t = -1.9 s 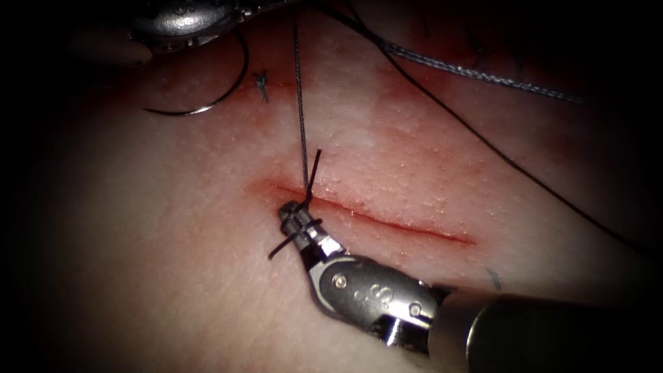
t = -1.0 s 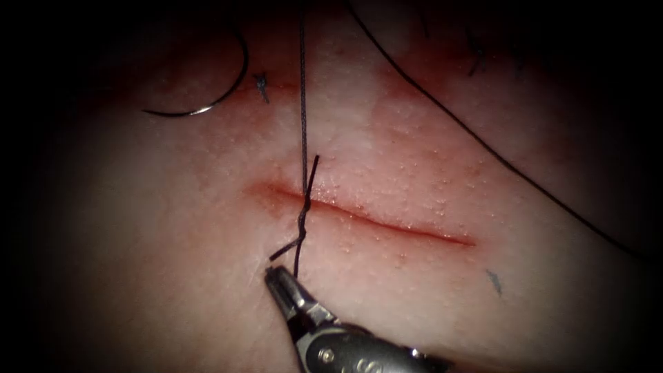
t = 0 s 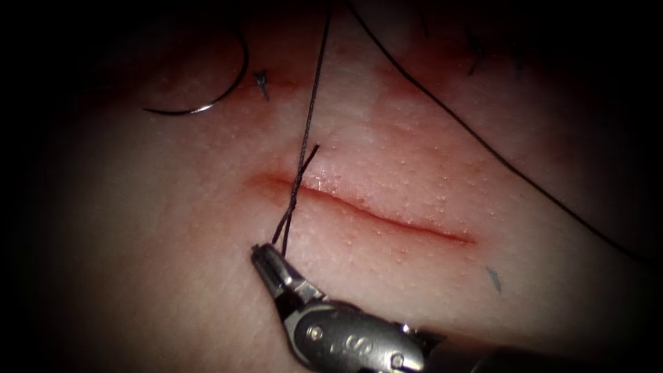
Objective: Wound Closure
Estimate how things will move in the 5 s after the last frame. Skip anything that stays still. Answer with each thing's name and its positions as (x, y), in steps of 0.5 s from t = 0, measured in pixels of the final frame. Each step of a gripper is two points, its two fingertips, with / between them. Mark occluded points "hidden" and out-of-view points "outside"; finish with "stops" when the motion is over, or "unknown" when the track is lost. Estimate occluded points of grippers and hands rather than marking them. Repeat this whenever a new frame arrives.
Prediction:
black suture thread: (352, 150) (352, 155) (351, 161) (350, 166) (322, 169) (297, 188) (292, 212) (310, 210) (328, 208) (331, 213) (331, 220)
left gripper: outside outside outside outside outside (218, 108)/(223, 127) (216, 172)/(219, 190) (221, 194)/(224, 210) (227, 216)/(228, 231) (236, 210)/(237, 224) (246, 197)/(247, 211)
right gripper: (254, 252)/(266, 246) (246, 278)/(257, 272) (238, 304)/(247, 299) (230, 331)/(237, 325) (247, 303)/(251, 294) (249, 255)/(253, 244) (237, 206)/(237, 189) (233, 199)/(226, 174) (229, 193)/(216, 158) (250, 247)/(222, 208) (278, 316)/(234, 274)

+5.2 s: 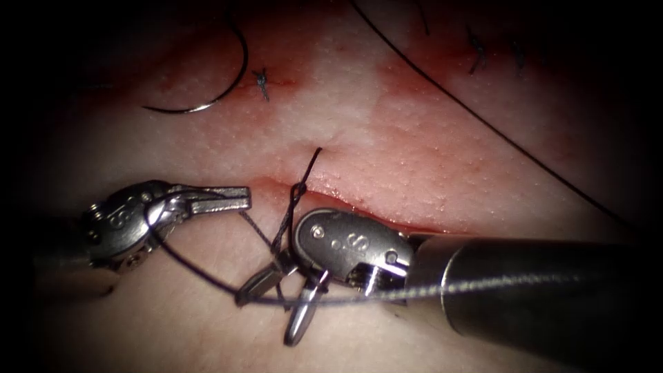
black suture thread: (331, 223) (331, 227) (331, 231) (332, 233) (337, 218) (337, 212) (337, 212) (326, 218) (286, 235) (290, 220) (312, 210)
left gripper: (250, 192)/(251, 205) (241, 216)/(242, 230) (233, 241)/(233, 255) (222, 269)/(222, 284) outside outside outside outside outside outside outside
right gripper: (289, 344)/(238, 300) (274, 324)/(240, 293) (260, 305)/(242, 286) (254, 287)/(246, 276) (268, 262)/(261, 251) (277, 213)/(269, 203) (312, 172)/(305, 162) (318, 147)/(313, 137) (349, 100)/(344, 85) (329, 146)/(319, 107) (308, 154)/(307, 116)

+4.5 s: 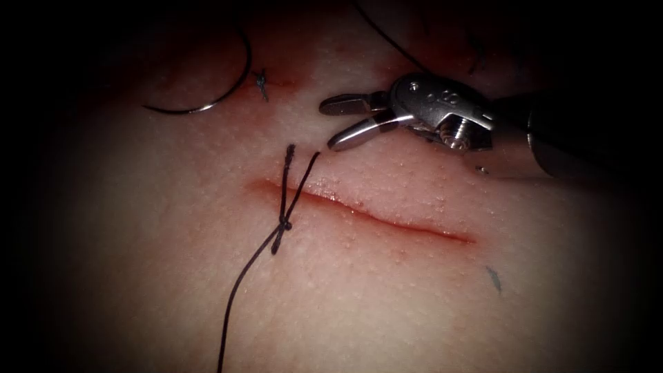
black suture thread: (290, 220) (312, 210) (333, 201) (342, 202) (337, 212) (342, 204) (342, 191) (338, 186) (320, 186) (324, 178) (328, 176)
left gripper: outside outside outside outside outside outside outside outside (205, 360)/(208, 372) (186, 238)/(190, 258) (218, 167)/(220, 186)
right gripper: (329, 146)/(319, 107) (308, 154)/(307, 116) (287, 162)/(295, 125) (277, 179)/(287, 140) (245, 185)/(257, 149) (284, 156)/(288, 149) (309, 124)/(312, 116) (315, 104)/(319, 92) (318, 82)/(332, 46) (341, 148)/(346, 93) (306, 173)/(309, 120)

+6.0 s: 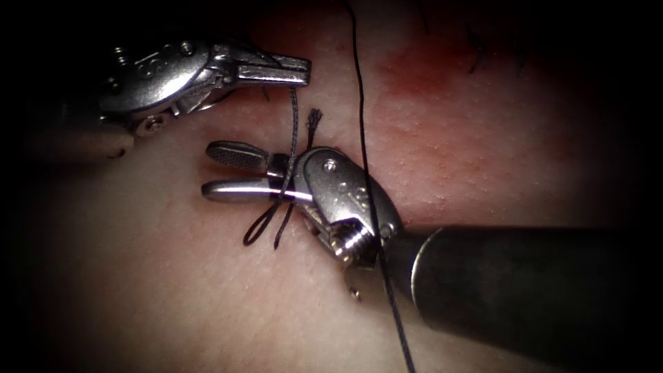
black suture thread: (331, 176) (335, 173) (332, 178) (321, 195) (313, 202) (309, 202) (300, 202) (290, 197) (279, 185) (275, 176) (288, 176)
left gripper: (310, 65)/(308, 80) (286, 106)/(285, 120) (284, 145)/(284, 158) (314, 181)/(317, 194) (326, 187)/(329, 200) (325, 172)/(328, 185) (323, 181)/(326, 194) (271, 162)/(275, 174) (281, 72)/(285, 78) (289, 0)/(293, 1) outside
right gripper: (202, 191)/(207, 149) (225, 176)/(224, 138) (248, 164)/(249, 130) (272, 153)/(286, 126) (281, 149)/(301, 126) (281, 148)/(300, 130) (255, 145)/(286, 127) (276, 133)/(281, 126) (278, 167)/(284, 156) (282, 202)/(288, 190) (279, 223)/(284, 214)

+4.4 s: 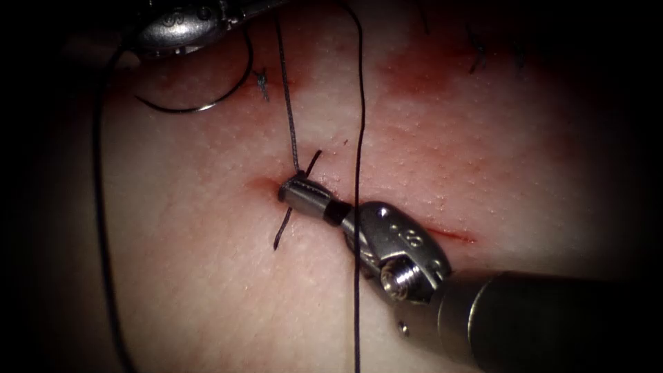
black suture thread: (269, 176) (287, 176) (292, 178) (296, 182) (297, 184) (290, 184) (290, 184) (290, 182) (290, 181) (304, 177) (326, 171)
left gripper: (289, 0)/(293, 1) outside outside outside outside outside outside outside outside outside (233, 0)/(239, 0)
right gripper: (281, 194)/(287, 180) (281, 222)/(287, 213) (274, 230)/(279, 222) (272, 256)/(284, 232) (272, 279)/(298, 225) (270, 205)/(304, 157) (249, 161)/(284, 120) (227, 155)/(262, 115) (224, 157)/(247, 130) (262, 172)/(278, 143) (318, 194)/(338, 147)

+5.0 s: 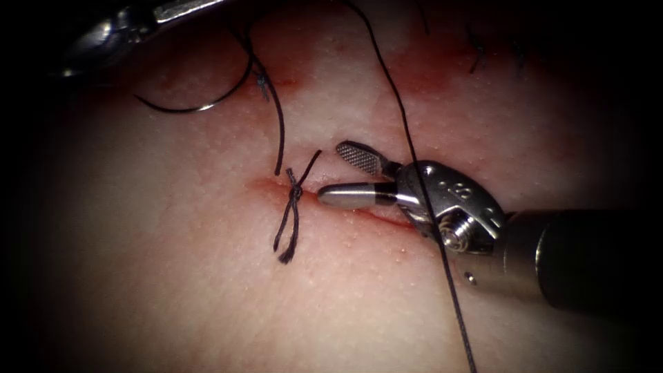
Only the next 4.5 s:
black suture thread: (326, 171) (316, 176) (321, 166) (333, 183) (302, 190) (292, 193) stops
left gripper: (233, 0)/(239, 0) (131, 67)/(138, 87) (35, 174)/(36, 179) outside (116, 120)/(164, 228) (113, 144)/(137, 243) outside outside outside (281, 221)/(287, 274)
right gripper: (318, 194)/(338, 147) (448, 248)/(458, 195) (500, 174)/(510, 137) (469, 192)/(477, 149) (445, 205)/(456, 156) (435, 212)/(447, 162) (433, 214)/(444, 165) (422, 222)/(433, 171) (404, 235)/(414, 181) (385, 248)/(395, 191)

